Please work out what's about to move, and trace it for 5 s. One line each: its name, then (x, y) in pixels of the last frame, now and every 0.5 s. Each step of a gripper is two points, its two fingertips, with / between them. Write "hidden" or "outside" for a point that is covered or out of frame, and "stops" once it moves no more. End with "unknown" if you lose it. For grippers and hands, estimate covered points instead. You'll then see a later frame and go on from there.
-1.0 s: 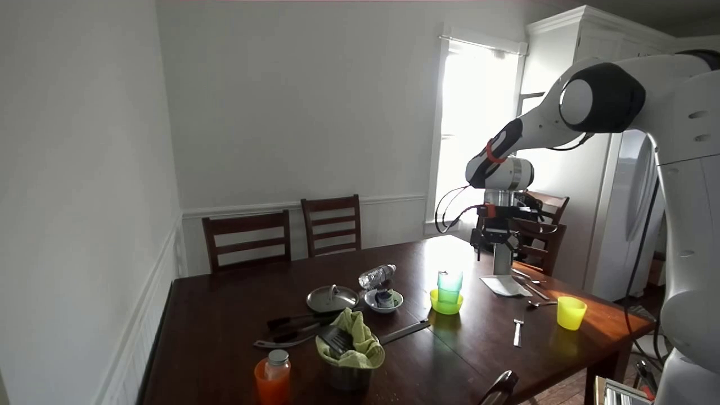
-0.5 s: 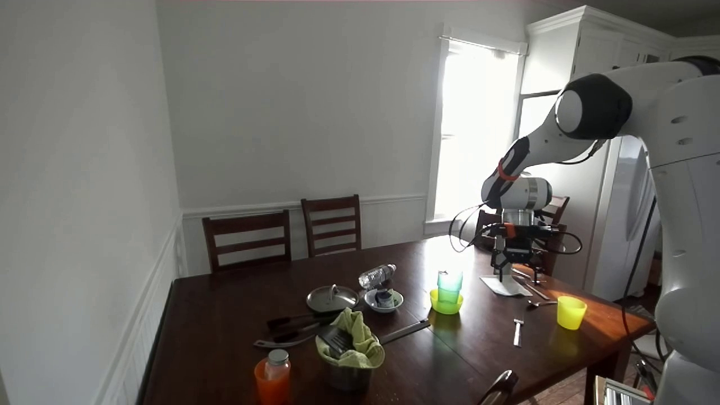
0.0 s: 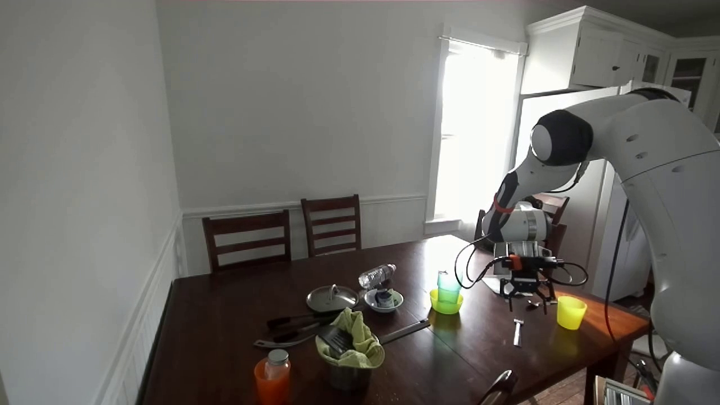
silver safety razor: (518, 332) (518, 332) (518, 332) (518, 332) (517, 333) (514, 331) (506, 317) (494, 292) (481, 268) (471, 264) (461, 267)
gripper: (545, 313)/(514, 311) (544, 316)/(513, 314) (540, 325)/(509, 323) (531, 328)/(510, 325) (521, 325)/(515, 325) (517, 325)/(514, 324) (513, 310)/(510, 310) (502, 279)/(499, 278) (487, 260)/(484, 259) (473, 260)/(471, 259) (466, 266)/(463, 265)

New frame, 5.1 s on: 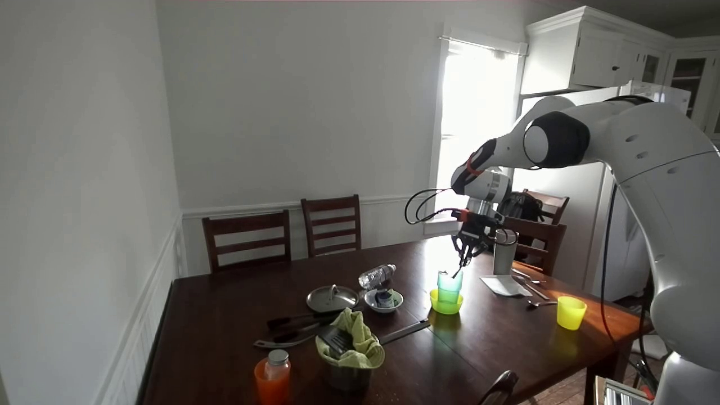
gripper: (465, 266)/(462, 266) (460, 267)/(458, 266) (459, 268)/(457, 267) (459, 269)/(456, 268) (459, 269)/(457, 269) (462, 270)/(454, 267) (458, 269)/(457, 269) (462, 269)/(453, 267) (468, 266)/(448, 259) (475, 249)/(450, 245) (477, 236)/(451, 235)

